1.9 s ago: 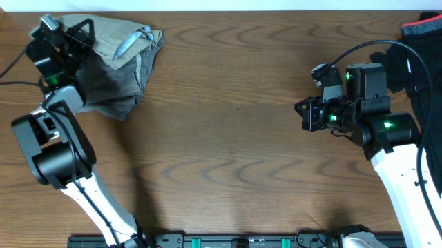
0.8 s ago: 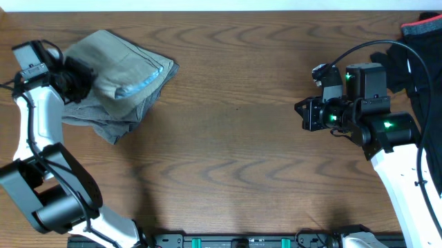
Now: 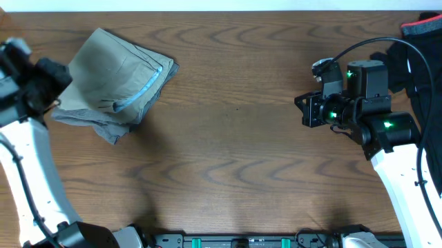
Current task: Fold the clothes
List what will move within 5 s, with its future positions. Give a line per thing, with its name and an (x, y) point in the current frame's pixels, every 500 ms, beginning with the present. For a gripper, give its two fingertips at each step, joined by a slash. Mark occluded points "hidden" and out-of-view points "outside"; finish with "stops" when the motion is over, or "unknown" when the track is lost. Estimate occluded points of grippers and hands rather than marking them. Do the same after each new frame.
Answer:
folded khaki shorts: (115, 77) (119, 76) (119, 78) (119, 79) (114, 74) (111, 69) stops
folded grey garment: (118, 96) (118, 96) (119, 97) (119, 97) (116, 91) (113, 82) stops
robot's left gripper: (63, 69)/(66, 66) (122, 108)/(122, 108) (118, 85)/(120, 83) (105, 80)/(105, 80) (143, 89)/(143, 89) (141, 67)/(144, 67) (107, 54)/(129, 53) (68, 94)/(117, 91) (63, 104)/(114, 101) stops
robot's right gripper: (295, 100)/(295, 100) (295, 99)/(295, 99) (300, 96)/(300, 96) (299, 96)/(299, 96) (296, 98)/(296, 98) (296, 98)/(296, 98) (295, 76)/(296, 75) (292, 68)/(328, 54) (292, 81)/(329, 68) stops

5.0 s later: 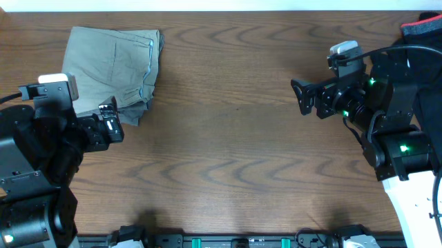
robot's left gripper: (64, 104)/(114, 100) (64, 104)/(114, 100) (64, 104)/(114, 100) (64, 104)/(114, 100) (64, 104)/(115, 100) (64, 104)/(115, 100) (64, 104)/(115, 100) (65, 106)/(115, 102) (89, 116)/(135, 116) (104, 146)/(146, 147) (104, 146)/(146, 146)
robot's right gripper: (292, 81)/(329, 68) (292, 81)/(329, 68) (292, 81)/(329, 68) (295, 110)/(330, 98) (302, 143)/(339, 130) (299, 150)/(335, 137) stops

